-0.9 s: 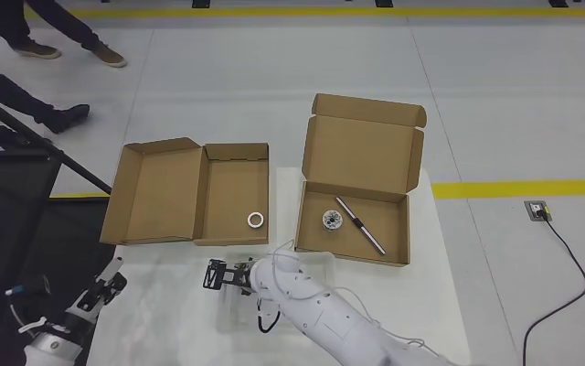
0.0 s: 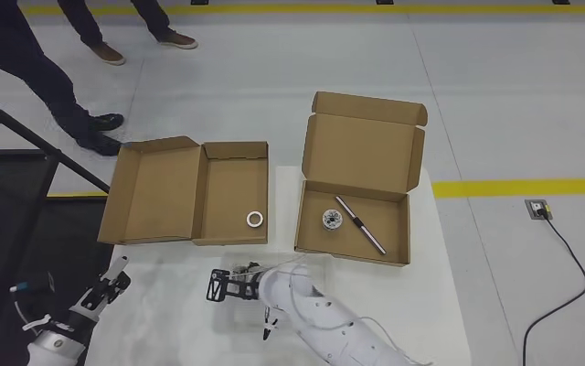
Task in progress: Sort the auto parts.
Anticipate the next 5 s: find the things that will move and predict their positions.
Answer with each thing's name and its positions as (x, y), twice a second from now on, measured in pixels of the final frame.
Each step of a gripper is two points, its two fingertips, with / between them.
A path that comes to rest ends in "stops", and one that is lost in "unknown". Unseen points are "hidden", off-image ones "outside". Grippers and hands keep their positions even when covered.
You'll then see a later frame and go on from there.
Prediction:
round metal flange: (242, 274) (239, 274) (226, 262) (223, 257) (233, 231) (242, 223) (247, 222) (250, 227) (252, 230) hidden hidden
left gripper: (124, 256)/(128, 259) (122, 257)/(126, 260) (100, 259)/(105, 262) stops
right gripper: (234, 282)/(245, 267) (230, 282)/(242, 268) (217, 270)/(231, 258) (215, 264)/(229, 253) (224, 238)/(238, 226) (233, 229)/(245, 217) (239, 229)/(251, 216) (243, 233)/(254, 220) (247, 236)/(259, 221) (251, 237)/(264, 219) (251, 238)/(266, 220)

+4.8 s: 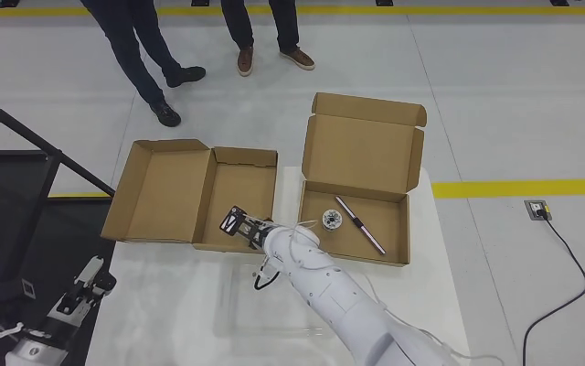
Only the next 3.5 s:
left gripper: (98, 255)/(103, 258) (96, 257)/(102, 260) (90, 256)/(96, 259) (86, 256)/(93, 259) (85, 258)/(91, 260) (85, 262)/(92, 264) (79, 271)/(86, 274) (73, 279)/(80, 281)
right gripper: (251, 238)/(266, 221) (250, 237)/(265, 218) (234, 225)/(246, 209) (220, 229)/(227, 212) (228, 253)/(241, 232) (249, 296)/(277, 251) (271, 292)/(312, 250) (290, 289)/(339, 249)

